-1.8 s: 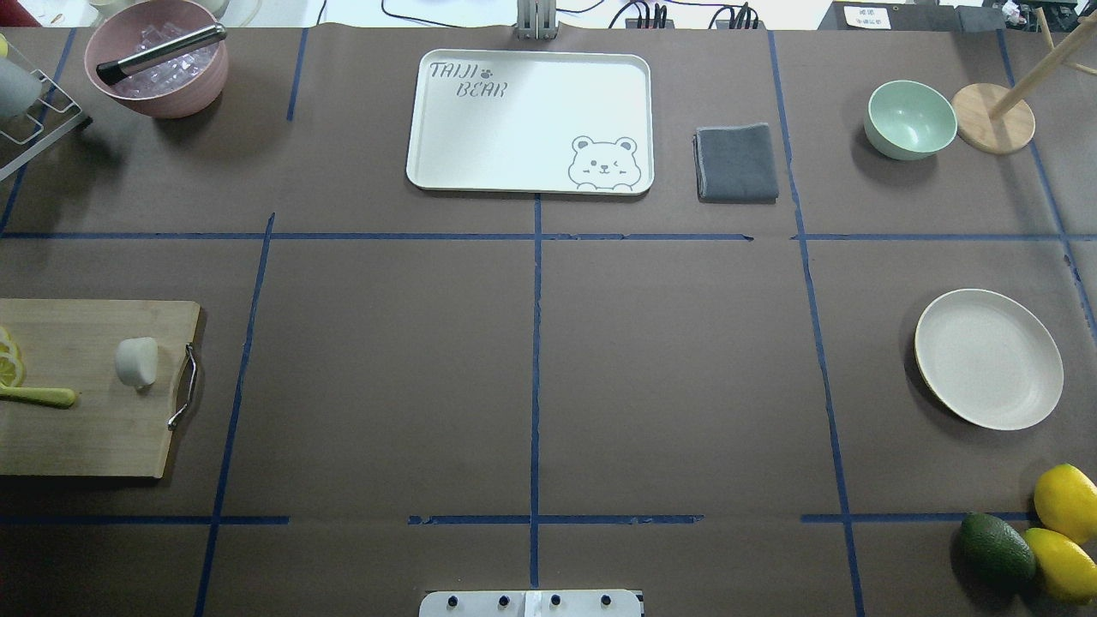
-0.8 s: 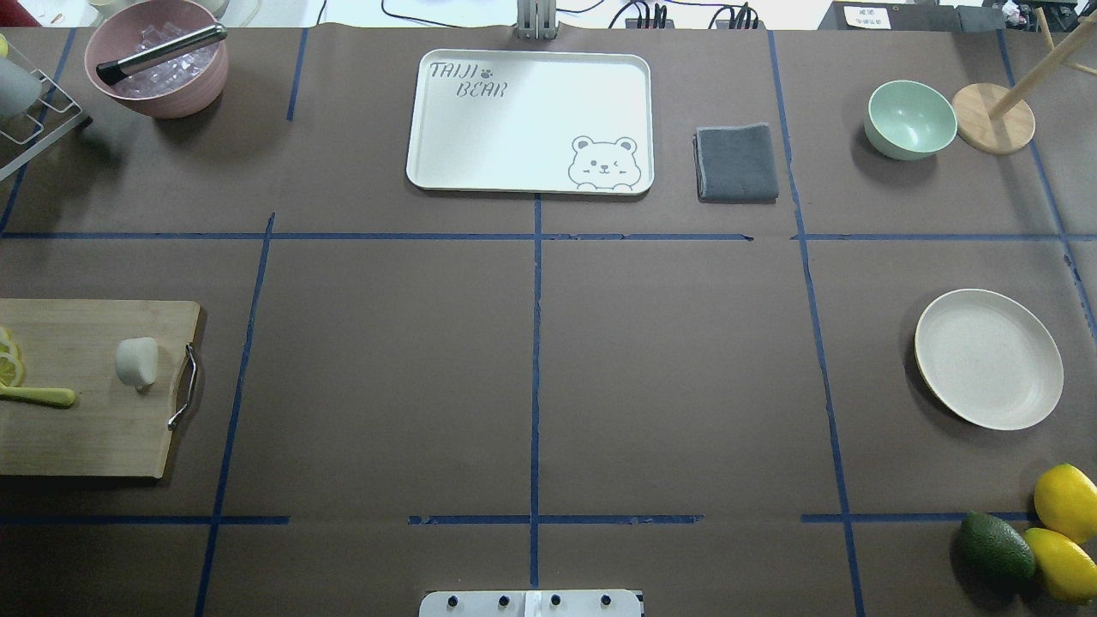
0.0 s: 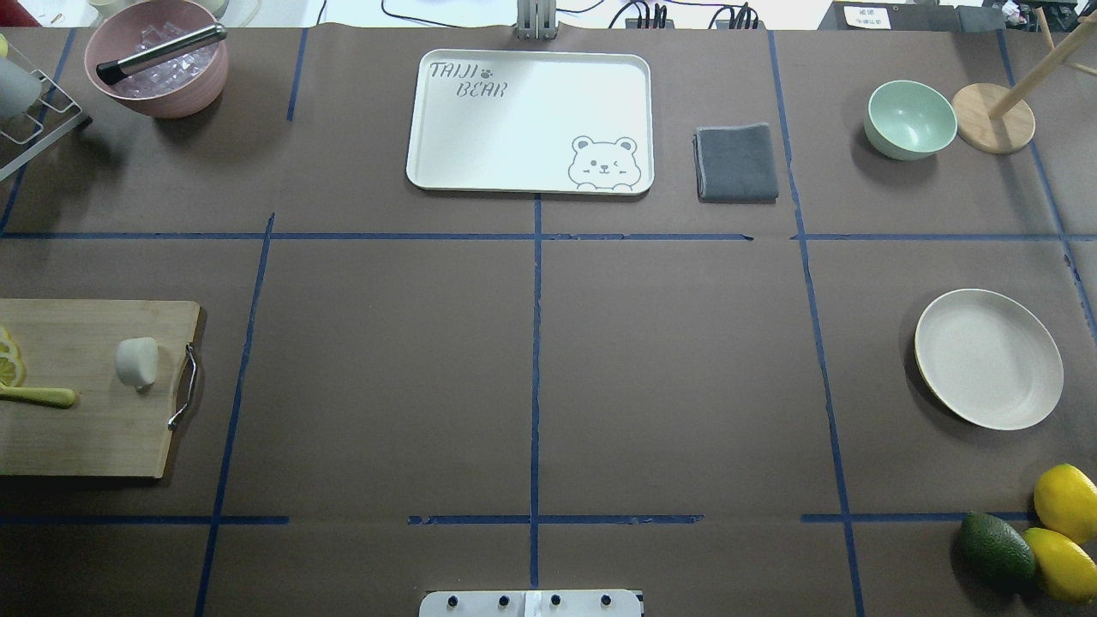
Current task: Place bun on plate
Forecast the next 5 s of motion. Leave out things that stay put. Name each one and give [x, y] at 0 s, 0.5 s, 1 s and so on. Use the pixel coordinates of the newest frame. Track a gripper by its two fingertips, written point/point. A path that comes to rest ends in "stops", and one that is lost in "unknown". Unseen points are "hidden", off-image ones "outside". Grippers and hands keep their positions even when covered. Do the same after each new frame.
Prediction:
round white plate: [989, 358] [989, 358] [989, 358] [989, 358] [990, 359] [991, 365] [988, 323] [858, 249] [686, 238] [562, 309] [532, 348]
robot's right gripper: outside [1089, 295]/outside [1040, 343]/outside [1035, 357]/[1092, 355] [1033, 363]/[1079, 361] [1047, 361]/[1051, 361] [1072, 325]/[1075, 326] [990, 235]/[992, 236] [748, 247]/[751, 248] [609, 338]/[612, 339] [598, 367]/[601, 368]

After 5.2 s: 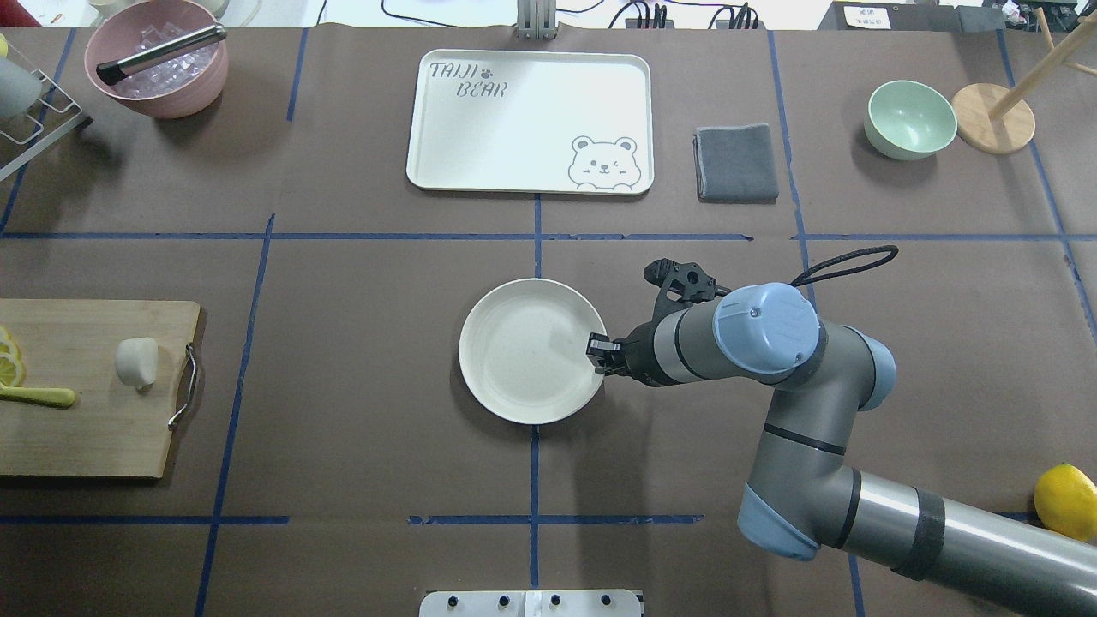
robot's left gripper: outside outside outside outside/[50, 248] [74, 328]/[141, 320] [106, 354]/[170, 346] [87, 371]/[152, 363] [90, 376]/[156, 369] [103, 374]/[159, 369] [121, 373]/[149, 370] [125, 370]/[144, 368]
robot's right gripper: [599, 366]/[602, 367] [586, 350]/[624, 363] [606, 320]/[667, 335] [668, 283]/[734, 283] [731, 244]/[798, 245] [776, 236]/[843, 237] [799, 231]/[867, 233] [813, 231]/[881, 232] [840, 229]/[909, 229] [887, 226]/[956, 225] [907, 220]/[976, 219]

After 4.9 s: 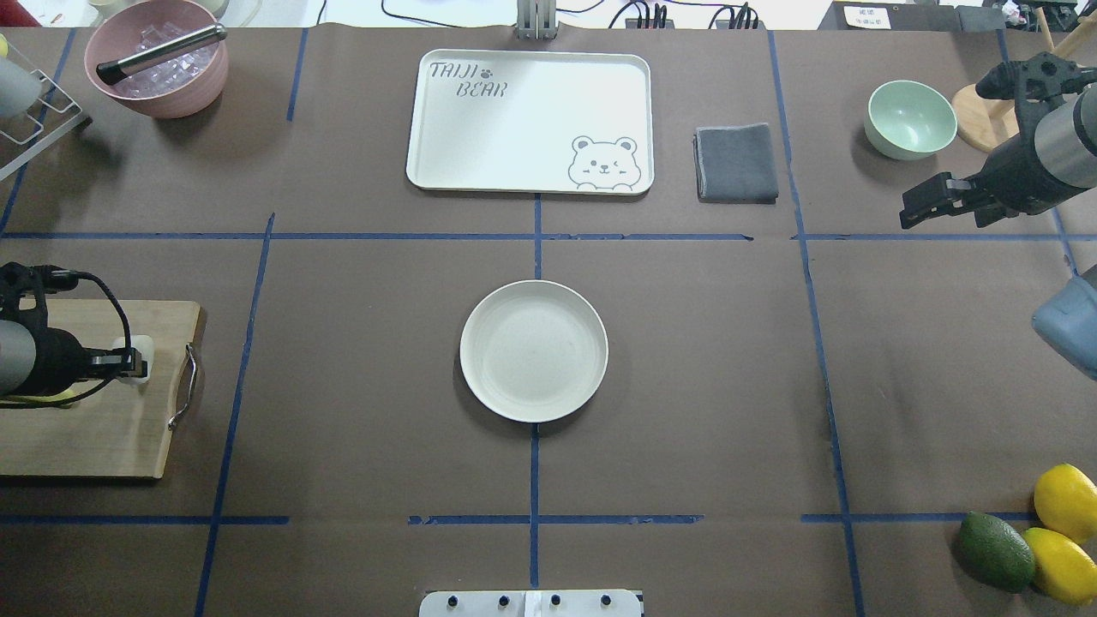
white bun: [135, 360] [213, 322] [292, 285] hidden hidden hidden hidden hidden hidden [531, 348] [531, 348]
robot's left gripper: [124, 371]/[144, 369] [137, 344]/[157, 342] [270, 282]/[292, 279] [395, 299]/[417, 297] [501, 323]/[522, 321] [529, 339]/[548, 338] [529, 348]/[549, 347] [526, 351]/[551, 350] [510, 352]/[565, 349] [496, 316]/[563, 315] [351, 245]/[422, 253]
robot's right gripper: [903, 222]/[972, 220] [956, 216]/[1025, 215] [1050, 217]/outside outside outside outside outside outside outside outside outside

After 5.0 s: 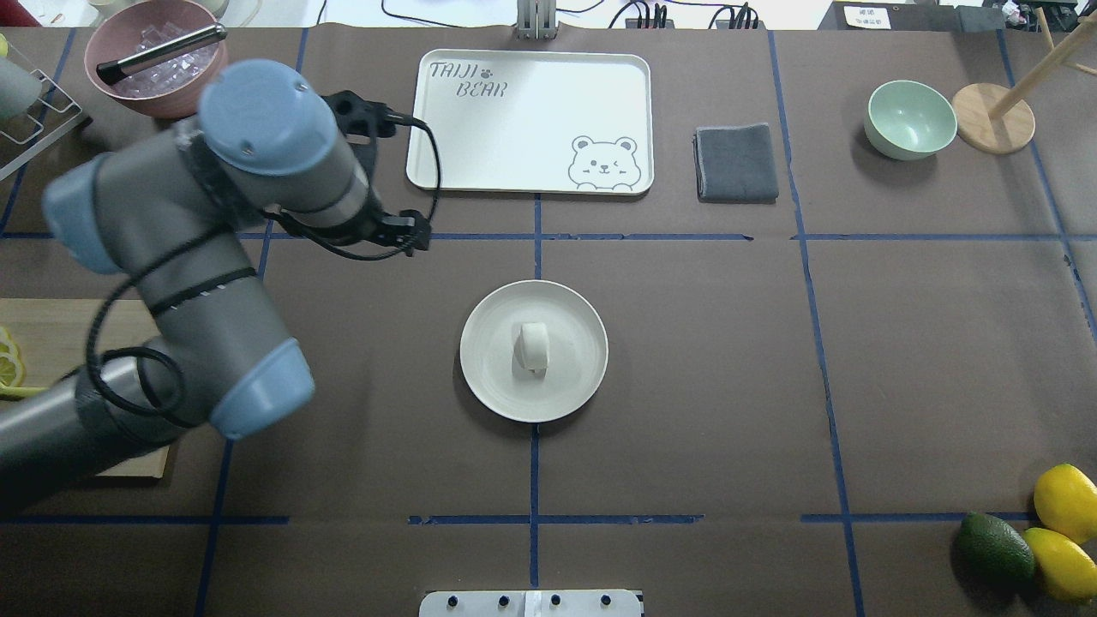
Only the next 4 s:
robot's left gripper: [338, 241]/[409, 249] [116, 192]/[189, 204] outside outside outside outside stops

